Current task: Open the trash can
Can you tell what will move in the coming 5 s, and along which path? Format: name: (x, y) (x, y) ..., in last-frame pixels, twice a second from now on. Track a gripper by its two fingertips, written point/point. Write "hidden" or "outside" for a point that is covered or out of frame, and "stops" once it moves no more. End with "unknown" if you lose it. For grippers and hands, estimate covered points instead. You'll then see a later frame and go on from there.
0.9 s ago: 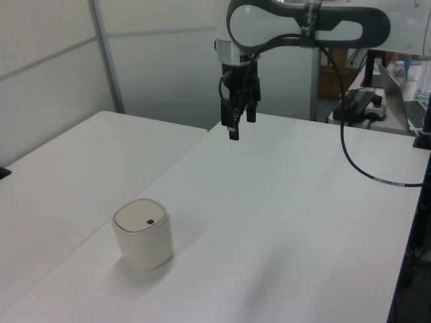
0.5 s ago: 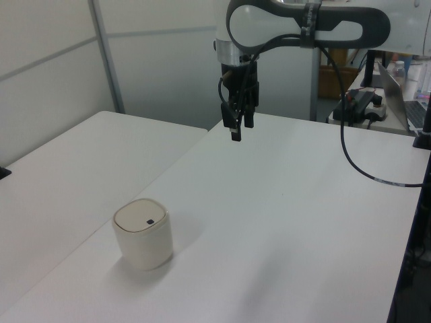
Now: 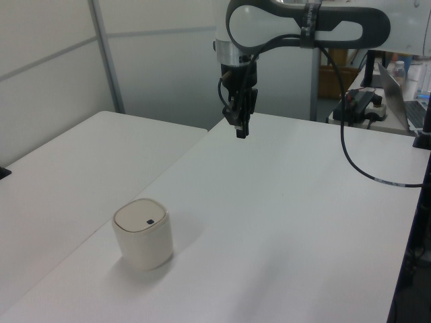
cream trash can lid: (139, 215) (139, 215) (139, 215) (139, 215) (139, 215) (139, 216) (139, 215) (135, 206) (126, 192) stops
gripper: (245, 135)/(241, 138) (231, 146)/(231, 147) (191, 183)/(191, 183) (160, 196)/(160, 196) (143, 215)/(143, 215) (142, 220)/(142, 220) (143, 222)/(143, 222) (135, 205)/(135, 205) (138, 168)/(138, 168) (189, 167)/(189, 167) (211, 160)/(211, 160)

